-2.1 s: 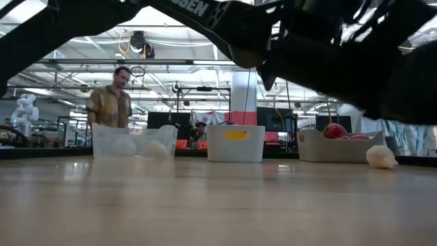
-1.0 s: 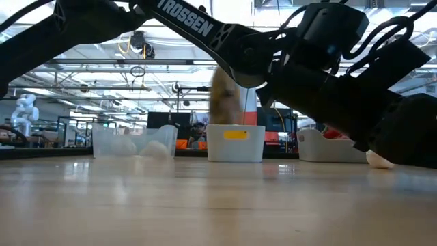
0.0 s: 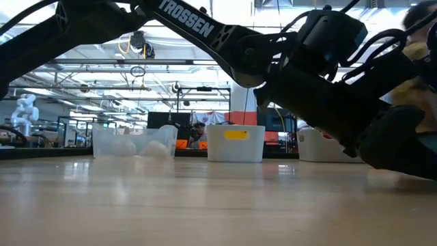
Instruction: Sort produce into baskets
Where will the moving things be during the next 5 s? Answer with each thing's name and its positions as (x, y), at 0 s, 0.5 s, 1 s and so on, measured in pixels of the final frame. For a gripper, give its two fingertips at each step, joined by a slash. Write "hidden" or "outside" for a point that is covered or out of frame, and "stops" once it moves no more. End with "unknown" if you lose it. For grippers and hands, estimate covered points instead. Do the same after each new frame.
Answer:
pale garlic bulb: hidden (393, 137) (242, 91) (165, 83) (135, 112) (126, 130) (116, 148) stops
robot's left gripper: outside (371, 142)/(372, 142) (217, 81)/(217, 81) (147, 75)/(147, 75) (123, 104)/(123, 104) (122, 102)/(122, 106) (179, 95)/(180, 92) (281, 86)/(285, 80) (354, 130)/(374, 127) (339, 145)/(357, 144) (338, 151)/(356, 151)
robot's right gripper: outside outside outside (358, 103)/(358, 103) (347, 100)/(347, 100) (347, 100)/(347, 100) (357, 104)/(357, 104) (399, 123)/(399, 123) outside (417, 145)/(417, 145) (406, 167)/(406, 167)

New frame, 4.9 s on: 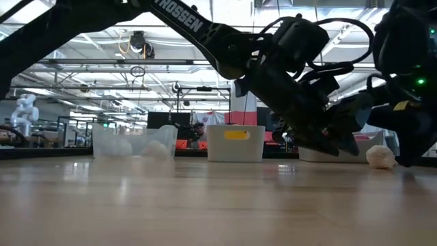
pale garlic bulb: (381, 157) (380, 157) (380, 157) hidden hidden (378, 157) (285, 115) (190, 82) (147, 110) (141, 142) (141, 148)
robot's left gripper: (339, 150)/(357, 150) (337, 151)/(355, 152) (343, 145)/(359, 145) (355, 153)/(373, 153) (368, 170)/(388, 173) (370, 176)/(373, 177) (276, 115)/(277, 115) (181, 66)/(182, 66) (134, 105)/(134, 105) (123, 115)/(124, 120) (124, 72)/(128, 74)
robot's right gripper: (409, 167)/(409, 167) (384, 164)/(384, 164) (379, 130)/(379, 130) (358, 77)/(358, 77) (356, 72)/(356, 72) (356, 73)/(356, 73) (360, 67)/(360, 67) (362, 73)/(362, 73) (361, 77)/(361, 77) (349, 78)/(349, 78) (332, 76)/(332, 76)

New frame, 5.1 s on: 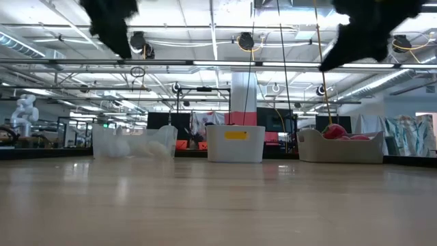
robot's left gripper: (125, 60)/(130, 60) (139, 47)/(141, 39) (144, 56)/(143, 48) (137, 66)/(137, 59) (134, 59)/(133, 52) (132, 75)/(132, 66) (131, 80)/(132, 71) stops
robot's right gripper: (321, 72)/(321, 72) (267, 29)/(267, 29) (292, 14)/(292, 14) (320, 60)/(320, 60) (336, 69)/(336, 69) stops

